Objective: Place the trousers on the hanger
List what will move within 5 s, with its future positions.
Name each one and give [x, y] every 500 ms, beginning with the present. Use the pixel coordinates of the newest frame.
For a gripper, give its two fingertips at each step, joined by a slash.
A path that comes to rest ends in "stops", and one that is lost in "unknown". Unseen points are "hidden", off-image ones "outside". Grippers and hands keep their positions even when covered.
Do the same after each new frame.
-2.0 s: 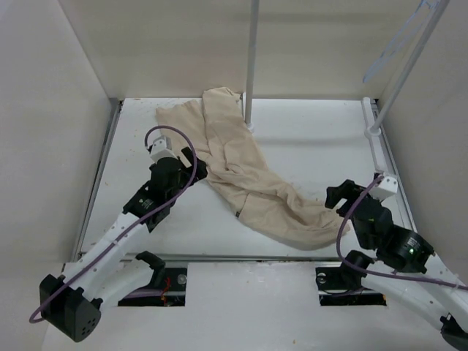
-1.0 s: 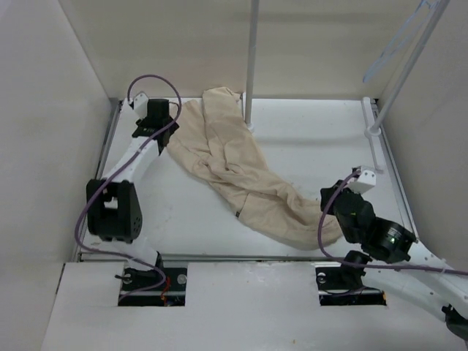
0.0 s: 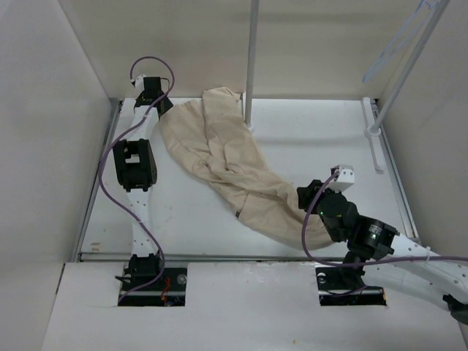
beige trousers: [244, 172] [244, 172] [241, 173] [228, 173] [225, 173] [225, 173] [224, 171] [221, 163] stops
robot's left gripper: [158, 114]/[165, 109] [157, 118]/[161, 114] [141, 124]/[141, 124] [103, 111]/[103, 111] [118, 107]/[118, 107] [118, 104]/[118, 104] [127, 105]/[127, 105] [118, 94]/[118, 94] [110, 94]/[110, 94] [110, 94]/[110, 94] [113, 98]/[113, 98]
robot's right gripper: [299, 188]/[310, 189] [299, 187]/[313, 188] [338, 190]/[355, 199] [320, 202]/[338, 212] [317, 207]/[317, 207] [316, 185]/[330, 194] [302, 214]/[311, 216] [297, 160]/[304, 163] [329, 158]/[340, 166] [319, 166]/[327, 172] [317, 168]/[321, 171]

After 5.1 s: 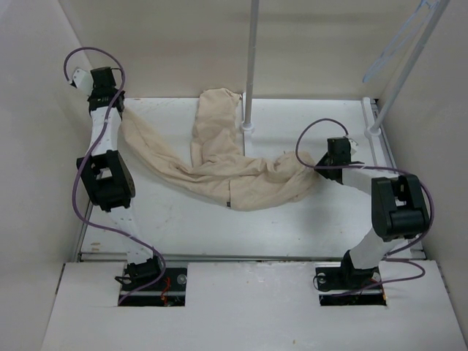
beige trousers: [221, 160] [230, 157] [270, 138] [242, 163] [262, 152] [231, 151] [229, 172] [235, 176] [235, 177] [235, 177] [228, 173]
robot's left gripper: [113, 99]/[113, 99] [114, 94]/[114, 94] [9, 19]/[9, 19] [98, 78]/[98, 77] [116, 96]/[116, 95] [95, 100]/[95, 100] [95, 118]/[99, 110] [187, 101]/[196, 96] [185, 127]/[194, 121] [189, 121]/[195, 117] [186, 122]/[186, 122]
robot's right gripper: [318, 169]/[320, 170] [347, 135]/[348, 136] outside [365, 101]/[366, 102] [344, 64]/[345, 65] [366, 131]/[367, 131] [367, 184]/[368, 185] [364, 190]/[364, 191] [357, 190]/[358, 191] [354, 188]/[355, 189] [349, 186]/[350, 186]

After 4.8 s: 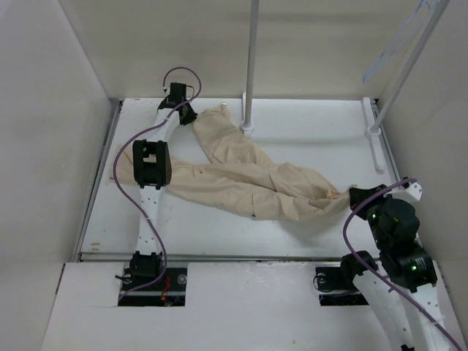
beige trousers: [235, 177] [215, 167] [222, 175] [228, 182] [225, 181] [225, 181] [224, 181] [224, 168] [237, 164] stops
robot's left gripper: [192, 121]/[193, 121] [118, 105]/[119, 105] [109, 120]/[109, 119] [122, 133]/[127, 124] [102, 183]/[106, 173] [104, 194]/[108, 182] [112, 184]/[112, 184] [93, 122]/[93, 122] [111, 110]/[111, 110] [116, 118]/[123, 107] [113, 134]/[114, 132]
robot's right gripper: [353, 188]/[354, 189] [334, 175]/[335, 176] [361, 185]/[362, 186] [367, 189]/[368, 190] [350, 185]/[350, 185] [343, 184]/[344, 185] [343, 185]/[344, 185] [353, 171]/[354, 171] [365, 152]/[366, 153] [362, 143]/[370, 154] [343, 150]/[343, 151]

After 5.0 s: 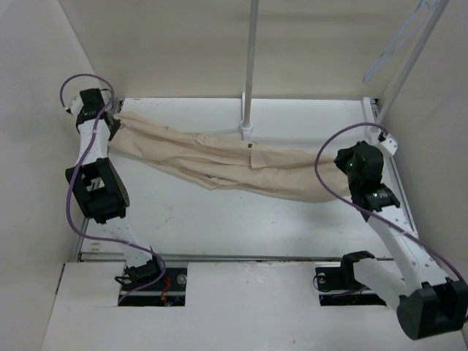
robot's left gripper: [113, 134]/[114, 132] [117, 168]/[121, 158] [121, 154]/[124, 144] [129, 143]/[129, 143] [125, 141]/[125, 141] [124, 137]/[124, 137] [123, 137]/[123, 137] [123, 137]/[123, 137] [123, 139]/[123, 139] [122, 138]/[122, 138] [91, 113]/[91, 113]
robot's right gripper: [343, 151]/[343, 151] [321, 168]/[322, 169] [318, 172]/[319, 173] [335, 167]/[344, 175] [349, 187]/[356, 197] [345, 192]/[350, 200] [344, 180]/[350, 189] [347, 180]/[353, 188] [340, 184]/[346, 192] [351, 167]/[351, 167] [401, 146]/[401, 146]

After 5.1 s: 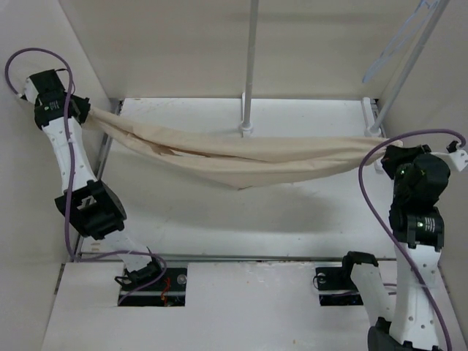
beige trousers: [238, 156] [249, 160] [254, 173] [252, 184] [231, 185] [209, 179] [182, 181] [174, 184] stops
robot's left gripper: [88, 109]/[88, 109] [112, 119]/[112, 119] [133, 187]/[133, 187] [120, 175]/[128, 161] [144, 155]/[154, 141] [121, 164]/[129, 148] [94, 153]/[100, 135] [102, 154]/[109, 135] [112, 150]/[119, 132] [135, 139]/[144, 123] [143, 144]/[152, 128]
robot's right gripper: [395, 147]/[395, 148] [393, 144]/[393, 144] [399, 177]/[399, 178] [399, 168]/[399, 169] [310, 139]/[310, 139] [203, 128]/[204, 128] [129, 139]/[130, 139] [132, 158]/[148, 155] [214, 117]/[231, 116] [300, 124]/[325, 121] [247, 186]/[264, 185]

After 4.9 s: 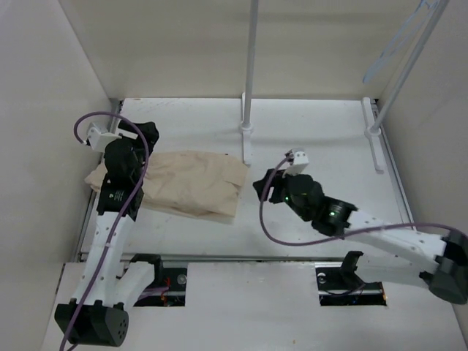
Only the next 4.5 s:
beige trousers: [174, 184] [174, 184] [202, 185] [247, 188] [249, 189] [249, 189] [250, 189] [250, 183] [242, 180] [237, 187]
robot's left gripper: [141, 140]/[151, 124] [147, 149]/[157, 134] [157, 153]/[170, 140] [188, 170]/[199, 163] [192, 187]/[205, 180] [198, 183]/[211, 178] [214, 180]/[222, 177] [231, 165]/[232, 165] [197, 147]/[197, 147] [167, 180]/[171, 177]
robot's right gripper: [255, 183]/[271, 180] [231, 190]/[243, 193] [252, 188]/[252, 188] [313, 179]/[314, 180] [312, 182]/[321, 189] [311, 182]/[320, 189] [311, 184]/[320, 190] [311, 182]/[323, 192] [310, 185]/[324, 195] [309, 185]/[323, 195]

